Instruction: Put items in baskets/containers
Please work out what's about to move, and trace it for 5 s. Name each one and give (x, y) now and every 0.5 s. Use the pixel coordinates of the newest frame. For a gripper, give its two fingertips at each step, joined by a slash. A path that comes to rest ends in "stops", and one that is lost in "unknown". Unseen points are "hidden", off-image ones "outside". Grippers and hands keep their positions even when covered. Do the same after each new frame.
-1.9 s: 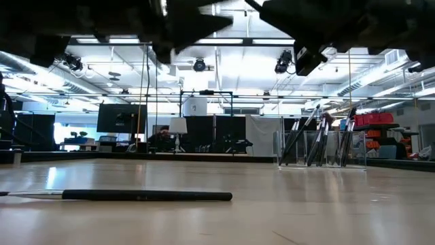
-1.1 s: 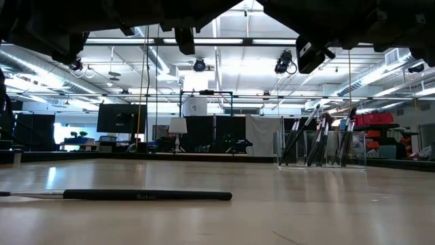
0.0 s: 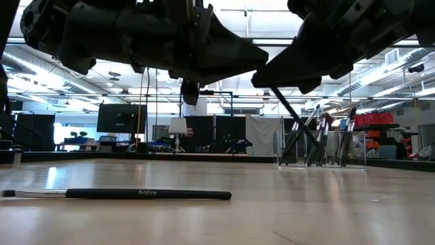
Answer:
black makeup brush: (284, 101) (298, 81) (333, 83) (338, 101) (343, 118) (344, 133) (343, 144) stops
black Solve makeup brush: (117, 194) (116, 195) (117, 194) (117, 194) (117, 194) (117, 194) (117, 194) (117, 194) (119, 194) (149, 187) (216, 179)
robot's left gripper: (266, 62)/(267, 59) (249, 52)/(256, 33) (227, 103)/(237, 90) (225, 112)/(235, 100) (226, 112)/(236, 99) (226, 111)/(236, 98) (225, 109)/(235, 95) (112, 102)/(57, 84) (73, 184)/(38, 194) (96, 203)/(95, 203) (191, 170)/(191, 170)
robot's right gripper: (256, 78)/(255, 81) (276, 72)/(277, 72) (324, 71)/(325, 72) (335, 102)/(336, 102) (334, 107)/(336, 108) (329, 111)/(336, 113) (308, 66)/(316, 69) (343, 20)/(330, 38) (327, 36)/(314, 54) (306, 57)/(297, 72) (298, 130)/(282, 133)

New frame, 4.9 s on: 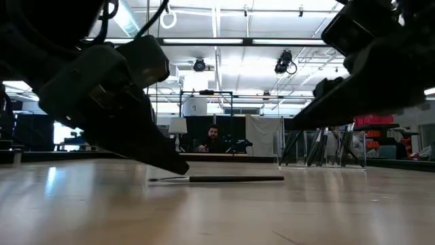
black Solve makeup brush: (216, 179) (217, 181) (220, 181) (277, 178) (299, 14) hidden (278, 24) (275, 114) (273, 109) (301, 84) (303, 88)
robot's left gripper: (183, 169)/(183, 169) (206, 157)/(207, 157) (192, 122)/(192, 121) (199, 114)/(200, 109) (235, 45)/(240, 14) outside outside (257, 83)/(258, 81) (261, 78)/(262, 74) (248, 68)/(254, 47) (232, 93)/(241, 79)
robot's right gripper: (304, 113)/(289, 123) (257, 156)/(247, 152) (238, 211)/(235, 207) (272, 182)/(272, 182) (293, 17)/(292, 18) outside (282, 29)/(281, 30) (280, 103)/(273, 110) (260, 96)/(260, 97) (291, 76)/(291, 76) (303, 77)/(303, 77)

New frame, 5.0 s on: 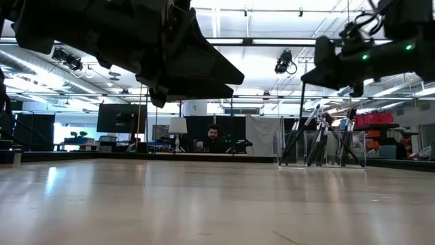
black Solve makeup brush: (303, 88) (297, 76) (309, 99) (310, 95) (313, 84) (324, 87) (322, 116) (310, 126) (305, 135) (306, 143) (306, 143)
robot's left gripper: (232, 93)/(241, 79) (232, 93)/(241, 79) (232, 94)/(241, 80) (233, 95)/(243, 82) (233, 95)/(243, 82) (233, 95)/(243, 82) (233, 95)/(243, 82) (233, 95)/(243, 82) (233, 95)/(243, 82) (233, 95)/(243, 82) (250, 80)/(258, 60)
robot's right gripper: (303, 77)/(303, 77) (295, 65)/(295, 65) (304, 92)/(304, 92) (307, 81)/(307, 81) (307, 75)/(307, 75) (322, 76)/(322, 76) (322, 103)/(322, 104) (304, 113)/(306, 113) (300, 100)/(310, 104) (327, 27)/(327, 32) (338, 37)/(338, 37)

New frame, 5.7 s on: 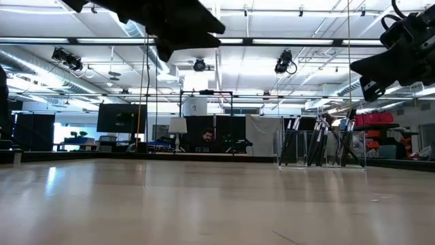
robot's left gripper: (223, 43)/(227, 29) (198, 55)/(199, 51) (144, 62)/(144, 62) (120, 53)/(120, 53) (115, 63)/(115, 62) stops
robot's right gripper: (352, 68)/(352, 68) (354, 61)/(354, 61) (354, 61)/(353, 63) (354, 61)/(353, 63) (354, 61)/(353, 63) (354, 61)/(353, 63) (356, 47)/(355, 49) (361, 52)/(359, 53) stops

